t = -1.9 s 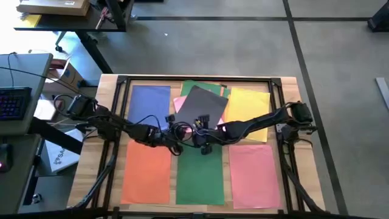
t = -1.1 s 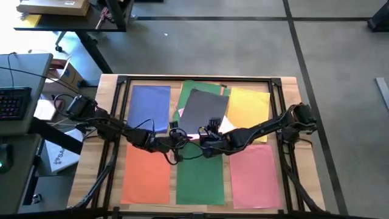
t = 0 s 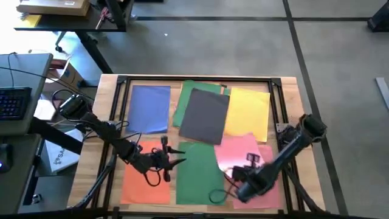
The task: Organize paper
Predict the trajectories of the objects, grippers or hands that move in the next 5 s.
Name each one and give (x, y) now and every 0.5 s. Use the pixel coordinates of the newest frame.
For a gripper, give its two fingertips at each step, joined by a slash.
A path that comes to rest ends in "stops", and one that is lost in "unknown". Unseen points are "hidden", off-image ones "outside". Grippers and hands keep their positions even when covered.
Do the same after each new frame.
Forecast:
pink paper sheet: (239, 156) (252, 165) (253, 165) (254, 163) (256, 162) (252, 161) (250, 158) (251, 160) (252, 162) (253, 164) (254, 165)
right gripper: (239, 170)/(242, 172) (254, 181)/(257, 182) (254, 180)/(257, 182) (254, 179)/(256, 181) (253, 178)/(256, 179) (247, 179)/(249, 180) (246, 176)/(248, 177) (247, 178)/(249, 179) (248, 180)/(251, 182) (250, 183)/(252, 184) (251, 184)/(253, 185)

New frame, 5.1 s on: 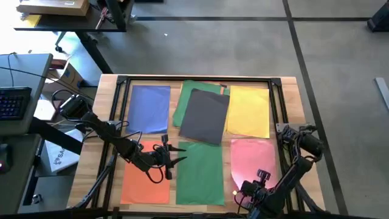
pink paper sheet: (254, 165) (254, 164) (255, 164) (255, 167) (255, 168) (255, 169) (255, 170) (255, 169) (257, 176) stops
right gripper: (251, 184)/(253, 185) (253, 183)/(255, 184) (254, 184)/(256, 185) (255, 187)/(258, 188) (255, 187)/(260, 188) (254, 188)/(262, 189) (252, 186)/(262, 188) (244, 173)/(253, 178) (244, 170)/(253, 176) (233, 168)/(240, 173) (222, 166)/(228, 171)

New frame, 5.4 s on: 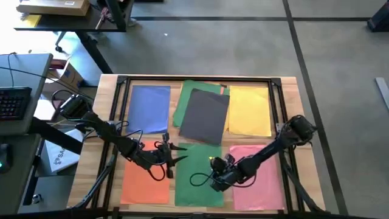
green paper sheet: (196, 107) (196, 107) (196, 107) (196, 107) (196, 107) (196, 107) (196, 108) (192, 111) (191, 113) (191, 115) (197, 118)
left gripper: (188, 150)/(188, 156) (188, 150)/(188, 156) (188, 150)/(188, 156) (172, 148)/(173, 155) (173, 140)/(174, 147) (177, 140)/(178, 149) (176, 140)/(177, 150) (174, 140)/(173, 154) (176, 140)/(173, 155) (177, 141)/(173, 157) (181, 142)/(175, 157)
right gripper: (213, 164)/(218, 169) (215, 167)/(220, 173) (212, 163)/(218, 168) (211, 158)/(217, 163) (212, 158)/(217, 163) (212, 159)/(218, 164) (212, 159)/(217, 163) (211, 155)/(216, 160) (210, 144)/(216, 148) (210, 134)/(216, 138) (213, 132)/(219, 135)

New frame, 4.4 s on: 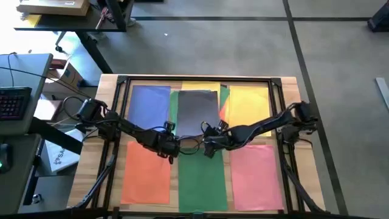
black paper sheet: (198, 114) (202, 117) (208, 117) (203, 105) stops
green paper sheet: (190, 114) (195, 118) (200, 116) (197, 106) (195, 107) stops
left gripper: (177, 141)/(173, 156) (180, 142)/(174, 158) (183, 138)/(178, 153) (181, 129)/(180, 144) (181, 130)/(180, 146) (182, 131)/(181, 147) (184, 132)/(183, 148) stops
right gripper: (210, 135)/(215, 139) (213, 132)/(218, 136) (215, 132)/(221, 136) (215, 134)/(222, 138) (214, 132)/(220, 135) (211, 130)/(217, 132) (208, 128)/(213, 130) stops

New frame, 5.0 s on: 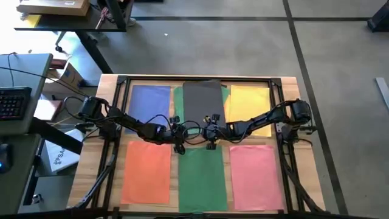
left gripper: (185, 131)/(184, 151) (186, 131)/(184, 151) (187, 133)/(185, 152) (185, 134)/(183, 153) (185, 131)/(184, 151) (184, 131)/(183, 151) (185, 131)/(184, 150) (185, 129)/(185, 147) (181, 130)/(181, 144) stops

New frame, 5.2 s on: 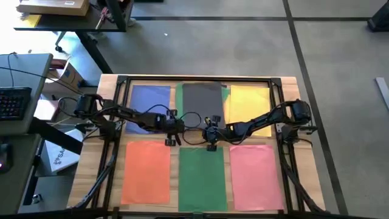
black paper sheet: (202, 106) (199, 107) (199, 108) (199, 108) (199, 108) (198, 108) (198, 109) (198, 111) (198, 111) (202, 119) (206, 129)
green paper sheet: (196, 107) (192, 110) (191, 110) (191, 110) (191, 110) (191, 111) (191, 112) (191, 113) (192, 114) (195, 123) (199, 133)
left gripper: (180, 132)/(181, 146) (179, 139)/(178, 154) (178, 139)/(177, 154) (177, 139)/(174, 155) (177, 141)/(174, 159) (177, 142)/(174, 160) (180, 142)/(175, 162) (181, 143)/(176, 162) (183, 143)/(177, 163) (186, 150)/(180, 167) (188, 158)/(180, 170)
right gripper: (208, 128)/(213, 130) (210, 128)/(214, 130) (210, 128)/(215, 130) (210, 128)/(215, 130) (210, 128)/(215, 130) (210, 128)/(215, 130) (211, 126)/(216, 128) (211, 125)/(216, 127) (210, 125)/(215, 127) (209, 123)/(214, 125) (209, 119)/(214, 121)

